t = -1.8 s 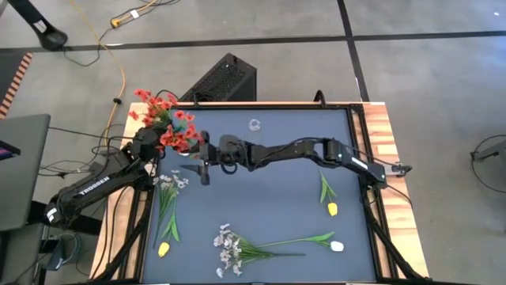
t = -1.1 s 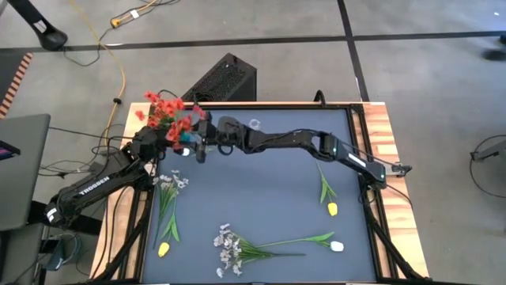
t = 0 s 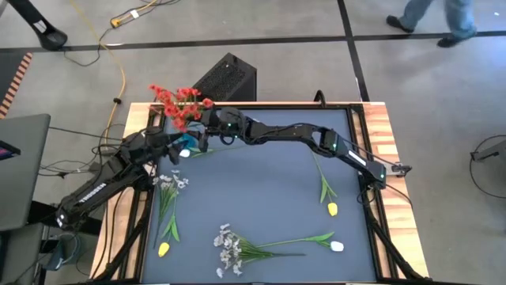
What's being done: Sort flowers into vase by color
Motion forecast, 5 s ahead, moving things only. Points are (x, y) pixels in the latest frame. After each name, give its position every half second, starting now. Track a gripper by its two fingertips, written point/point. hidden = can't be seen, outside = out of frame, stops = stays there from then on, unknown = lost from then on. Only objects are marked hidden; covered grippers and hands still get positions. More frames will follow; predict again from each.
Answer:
robot's left gripper: (183, 135)/(189, 141) (191, 151)/(193, 156) (195, 167)/(194, 174) (194, 177)/(193, 183) (194, 184)/(192, 191) (195, 193)/(193, 202) (190, 210)/(190, 218) (198, 219)/(199, 228) (212, 224)/(212, 235) (217, 219)/(217, 229) (217, 220)/(217, 231)
robot's right gripper: (184, 130)/(188, 119) (186, 133)/(189, 121) (195, 144)/(197, 132) (205, 147)/(205, 134) (216, 150)/(215, 137) (236, 177)/(235, 165) (247, 202)/(245, 188) (263, 214)/(260, 200) (279, 231)/(279, 217) (284, 265)/(280, 251) (279, 259)/(277, 246)

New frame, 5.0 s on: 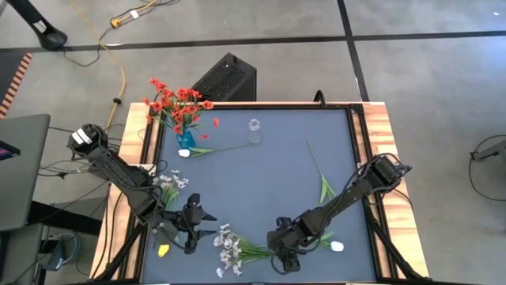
white flower bunch: (247, 251) (247, 251) (247, 252) (236, 241) (242, 172) (235, 159) (239, 175) (246, 198) (250, 213) stops
robot's left gripper: (217, 220)/(217, 231) (217, 222)/(217, 233) (217, 222)/(217, 233) (216, 226)/(215, 237) (211, 220)/(210, 232) (214, 212)/(215, 223) (219, 201)/(220, 212) (208, 194)/(210, 204) (191, 201)/(196, 206) (176, 209)/(183, 213) (172, 207)/(179, 212)
robot's right gripper: (279, 259)/(277, 246) (278, 261)/(277, 247) (277, 255)/(277, 253) (267, 236)/(267, 235) (270, 183)/(270, 182) (254, 167)/(254, 166) (255, 189)/(255, 188) (276, 203)/(276, 202) (279, 214)/(278, 211) (276, 210)/(274, 200) (277, 211)/(274, 200)

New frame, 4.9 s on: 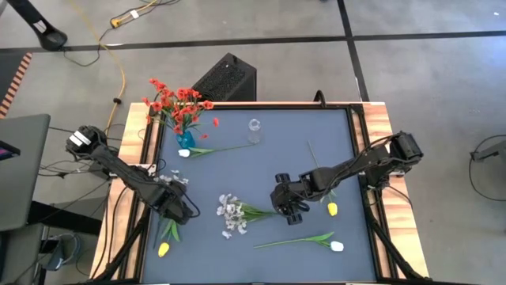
yellow tulip: (171, 226) (182, 225) (192, 225) (203, 224) (213, 221) (215, 221) (215, 221) (218, 237) (214, 245) (206, 231) (202, 203)
robot's left gripper: (171, 206)/(178, 211) (173, 210)/(180, 214) (185, 212)/(185, 213) (220, 217)/(220, 218) (225, 211)/(225, 211) (226, 212)/(226, 212) (226, 211)/(226, 212) (226, 206)/(227, 209) (213, 178)/(215, 184) (222, 189)/(222, 197) (223, 181)/(224, 189)
robot's right gripper: (277, 211)/(274, 200) (279, 212)/(277, 202) (287, 221)/(285, 211) (278, 230)/(274, 219) (252, 223)/(247, 217) (237, 200)/(232, 195) (236, 196)/(234, 194) (241, 205)/(241, 205) (245, 224)/(245, 223) (230, 202)/(230, 201) (231, 191)/(230, 190)

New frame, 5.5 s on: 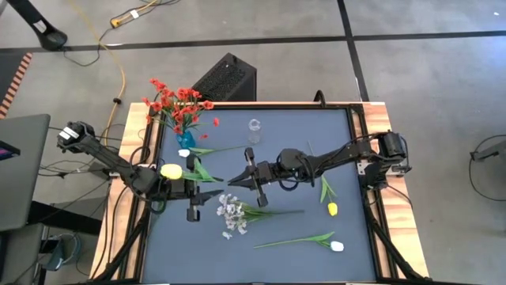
yellow tulip: (198, 176) (199, 172) (198, 161) (183, 143) (171, 128) (174, 126) (176, 123) (175, 123) (172, 123) (170, 123) (173, 129)
robot's left gripper: (222, 180)/(223, 189) (222, 179)/(222, 180) (214, 169)/(214, 169) (204, 152)/(204, 152) (181, 133)/(181, 133) (181, 126)/(181, 126) (181, 124)/(181, 124) (182, 125)/(182, 125) (182, 126)/(182, 126) (178, 127)/(178, 127) (177, 131)/(177, 131)
robot's right gripper: (228, 183)/(228, 183) (229, 186)/(227, 179) (234, 185)/(231, 170) (252, 181)/(249, 166) (252, 180)/(250, 166) (253, 181)/(249, 166) (254, 186)/(251, 171) stops

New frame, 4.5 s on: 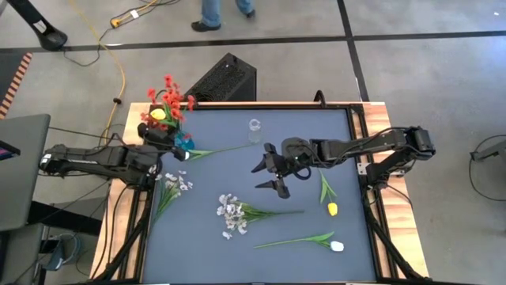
yellow tulip: (170, 123) (173, 129) (175, 134) (178, 139) (180, 139) stops
yellow tulip: (325, 184) (325, 184) (325, 184) (325, 184) (325, 184) (325, 184) (314, 186) (300, 189) (286, 192) (259, 191) (235, 189)
robot's left gripper: (178, 127)/(178, 127) (177, 131)/(177, 131) (180, 136)/(180, 136) (181, 136)/(185, 139) (181, 136)/(187, 140) (185, 146)/(190, 151) (187, 155)/(192, 160) (188, 167)/(192, 173) (202, 187)/(202, 196) (219, 197)/(218, 208) (228, 200)/(226, 210)
robot's right gripper: (256, 188)/(252, 173) (257, 188)/(253, 173) (277, 181)/(275, 166) (302, 175)/(302, 162) (319, 181)/(313, 168) (330, 171)/(320, 165) (325, 174)/(318, 171) (322, 175)/(321, 175) (290, 183)/(290, 183) (252, 192)/(252, 191) (228, 203)/(228, 202)

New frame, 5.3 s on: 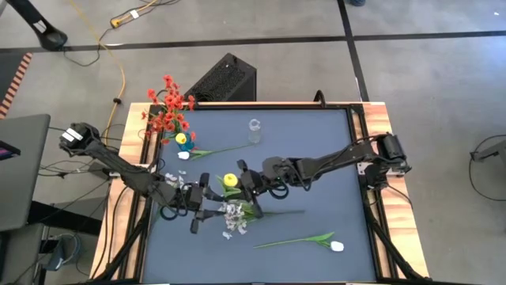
yellow tulip: (183, 140) (183, 140) (183, 140) (183, 140) (182, 140) (178, 140) (173, 142) stops
yellow tulip: (230, 187) (229, 187) (225, 180) (221, 171) (212, 162) (186, 155) (143, 147) (99, 110) (100, 90) (115, 97) (134, 80)
robot's left gripper: (228, 202)/(226, 212) (230, 200)/(230, 200) (227, 195)/(227, 195) (223, 186)/(223, 186) (232, 179)/(232, 179) (206, 159)/(206, 159) (176, 162)/(176, 162) (142, 112)/(142, 112) (132, 94)/(132, 94) (144, 96)/(144, 96) (139, 81)/(139, 81)
robot's right gripper: (224, 199)/(224, 199) (225, 198)/(225, 197) (230, 194)/(228, 184) (250, 186)/(247, 174) (266, 178)/(264, 168) (274, 168)/(273, 159) (277, 159)/(277, 149) (279, 152)/(279, 142) (279, 152)/(279, 142) (279, 151)/(279, 142) (278, 157)/(278, 147)

